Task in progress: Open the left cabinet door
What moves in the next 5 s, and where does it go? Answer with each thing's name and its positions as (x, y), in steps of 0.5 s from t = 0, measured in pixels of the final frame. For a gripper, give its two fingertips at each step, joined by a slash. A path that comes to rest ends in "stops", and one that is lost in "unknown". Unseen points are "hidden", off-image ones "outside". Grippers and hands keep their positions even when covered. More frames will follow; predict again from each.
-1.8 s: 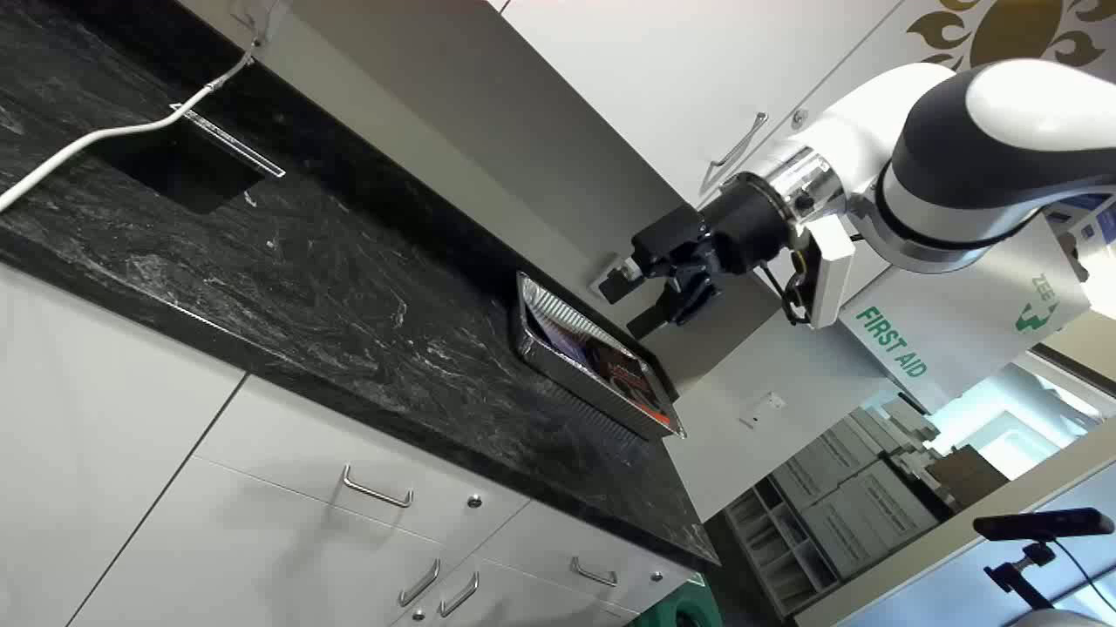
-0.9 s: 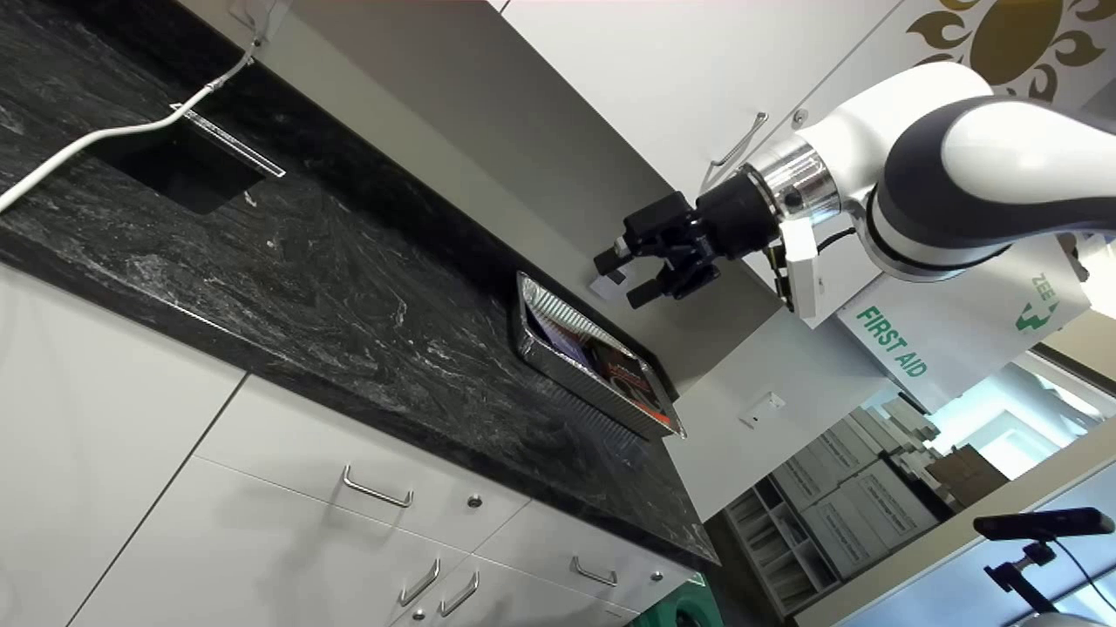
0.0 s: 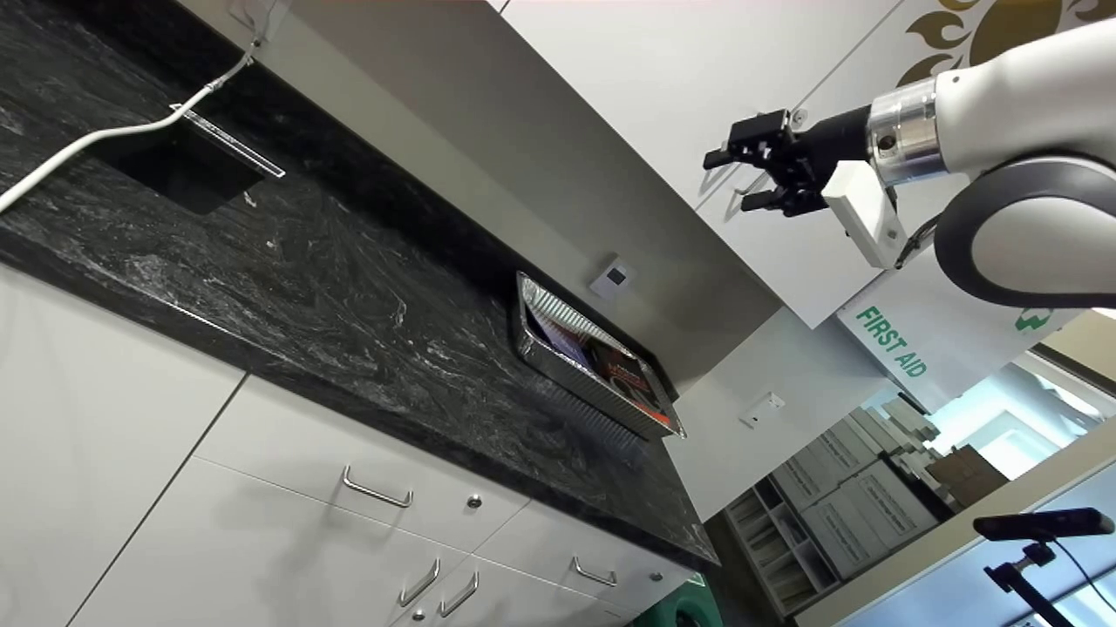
gripper: (744, 202)/(709, 164) (781, 192)/(743, 152) (802, 161)/(765, 121) (805, 139)/(766, 100) (793, 141)/(753, 104) (788, 148)/(750, 112) (794, 150)/(760, 113) (778, 140)/(744, 102) (772, 115)/(734, 78) (775, 127)/(738, 91) (761, 132)/(733, 104)

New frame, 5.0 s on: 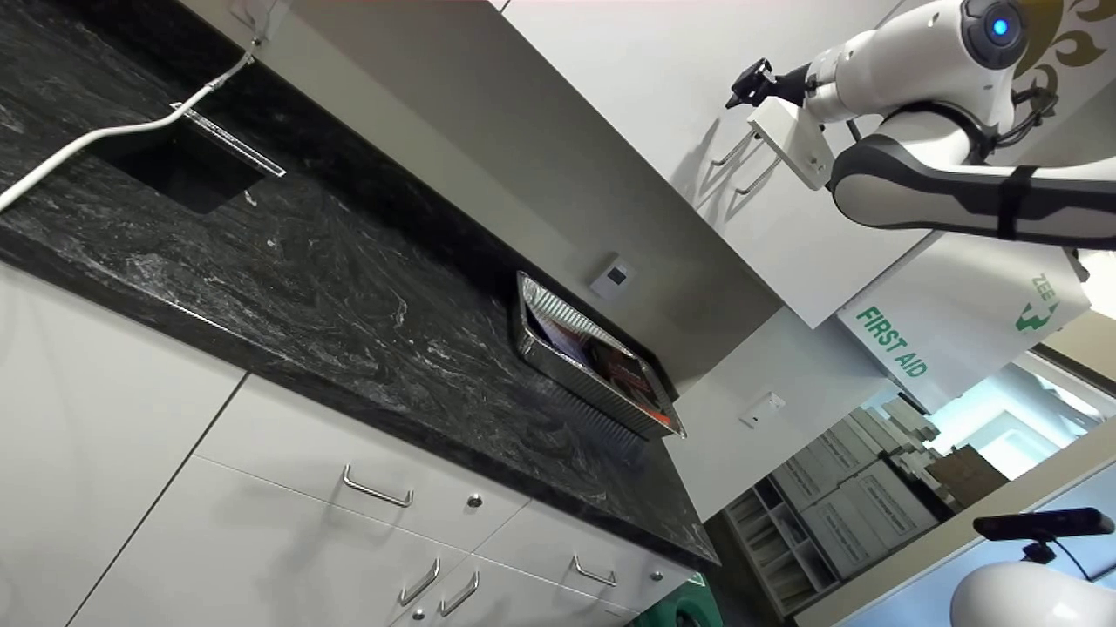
white cabinet door with metal handle: (699, 73) (699, 73) (699, 73) (712, 75) (725, 76) stops
gripper: (761, 132)/(733, 104) (752, 134)/(746, 127) (752, 134)/(749, 130) (771, 137)/(767, 133) (803, 127)/(797, 123) (812, 110)/(806, 105) (852, 114)/(810, 93) (879, 106)/(802, 61) (875, 126)/(818, 69) (1037, 119)/(968, 56) (1003, 149)/(944, 91)

